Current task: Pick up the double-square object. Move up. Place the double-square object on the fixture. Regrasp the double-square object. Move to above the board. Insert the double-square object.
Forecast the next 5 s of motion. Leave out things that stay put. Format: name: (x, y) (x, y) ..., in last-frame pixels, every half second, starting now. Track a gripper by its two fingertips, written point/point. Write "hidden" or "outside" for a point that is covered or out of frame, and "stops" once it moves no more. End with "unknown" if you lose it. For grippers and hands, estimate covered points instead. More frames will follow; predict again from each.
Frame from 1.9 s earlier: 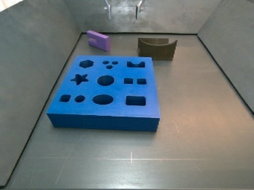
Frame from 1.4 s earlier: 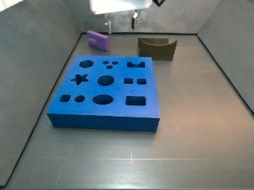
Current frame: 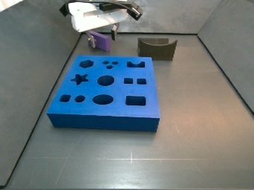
purple double-square object: (98, 40) (100, 41) (102, 41) (101, 37) (100, 33) (99, 22) (99, 11) (100, 3) (112, 5) (125, 9) (138, 7)
gripper: (113, 41)/(96, 47) (108, 44)/(100, 46) (109, 43)/(101, 46) (109, 44)/(101, 46) (109, 36)/(100, 39) (109, 27)/(100, 29) (108, 13)/(98, 15) (107, 0)/(97, 2) (119, 8)/(109, 9) (131, 12)/(120, 13) (143, 14)/(133, 15)

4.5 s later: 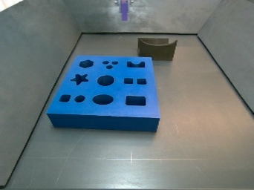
purple double-square object: (125, 9) (138, 7) (150, 6) (159, 6) (159, 12) (157, 28) (157, 34) (157, 36) stops
gripper: (131, 12)/(120, 13) (143, 14)/(133, 15) (159, 6)/(147, 7) (168, 5)/(155, 6) (167, 9)/(155, 9) (165, 29)/(154, 29) (165, 37)/(154, 37) (172, 37)/(148, 37) (176, 21)/(151, 21) (180, 4)/(153, 3) (183, 1)/outside

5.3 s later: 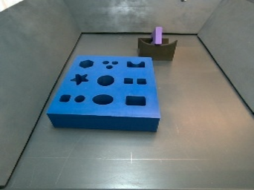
purple double-square object: (157, 37) (157, 37) (157, 37) (157, 37) (157, 37) (157, 37) (157, 37) (157, 37) (157, 37) (160, 30) (165, 13)
gripper: (183, 2)/outside (181, 1)/outside outside outside outside outside (171, 13)/(146, 12) (168, 30)/(144, 30) (167, 42)/(144, 42) (163, 36)/(153, 36) (169, 16)/(158, 16)

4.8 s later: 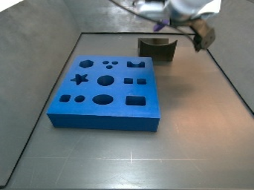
purple double-square object: (163, 20) (167, 2) hidden hidden hidden hidden hidden hidden hidden (121, 0) (121, 5)
gripper: (167, 24)/(156, 25) (173, 3)/(161, 3) outside outside outside outside outside outside outside outside outside

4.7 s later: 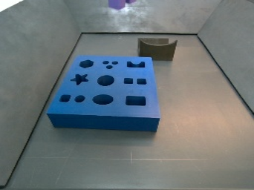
purple double-square object: (121, 0) (122, 9) (123, 17) (125, 26) (136, 37) (142, 46) (141, 53) (140, 57) (138, 61) (136, 68) (134, 76)
gripper: outside outside (126, 15)/(117, 7) (122, 29)/(120, 20) (134, 40)/(134, 32) (139, 44)/(140, 37) (139, 55)/(139, 48) (139, 62)/(139, 55) (136, 63)/(136, 55) (129, 66)/(129, 58) (130, 82)/(130, 73)

